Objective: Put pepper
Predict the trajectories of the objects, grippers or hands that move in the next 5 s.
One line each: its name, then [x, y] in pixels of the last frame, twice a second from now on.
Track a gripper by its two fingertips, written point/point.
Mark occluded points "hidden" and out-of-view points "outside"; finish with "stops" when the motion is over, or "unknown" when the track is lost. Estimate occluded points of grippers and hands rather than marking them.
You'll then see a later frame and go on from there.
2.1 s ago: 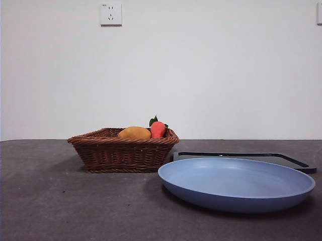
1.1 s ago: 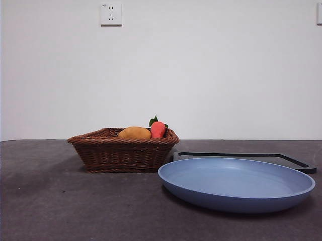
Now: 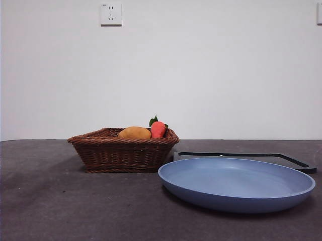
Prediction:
blue plate: [236, 185] [236, 185] [236, 185] [236, 184] [262, 124] [280, 63] [284, 29] [285, 23] [285, 24] [280, 47] [233, 101]
green pepper: hidden hidden hidden hidden hidden hidden hidden hidden hidden [131, 97] [182, 18]
left gripper: outside outside outside outside [50, 50]/[82, 31] [73, 80]/[104, 67] [111, 131]/[141, 127] [115, 150]/[149, 149] [126, 152]/[140, 151] [125, 97]/[143, 99] [171, 20]/[195, 21]
right gripper: outside [274, 126]/[304, 137] [278, 175]/[300, 179] [287, 173]/[293, 175] outside outside outside outside outside outside [286, 99]/[290, 101]

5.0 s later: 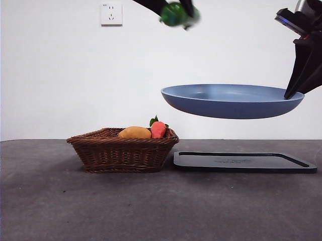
blue plate: [232, 101] [234, 103] [237, 105] [241, 107] [243, 122] [237, 147] [236, 154] stops
green pepper: [180, 15] [214, 61] [228, 88] [237, 100] [240, 118] [235, 145] [234, 151] stops
left gripper: [169, 17]/[192, 18] [197, 63]/[225, 64] [207, 91]/[238, 91] [216, 91]/[242, 85] outside outside outside outside outside outside outside
right gripper: [286, 99]/[290, 101] [288, 99]/[292, 102] [291, 100]/[295, 103] [295, 102]/[299, 104] [291, 118]/[295, 120] [278, 145]/[283, 147] [276, 152]/[283, 156] outside outside outside outside

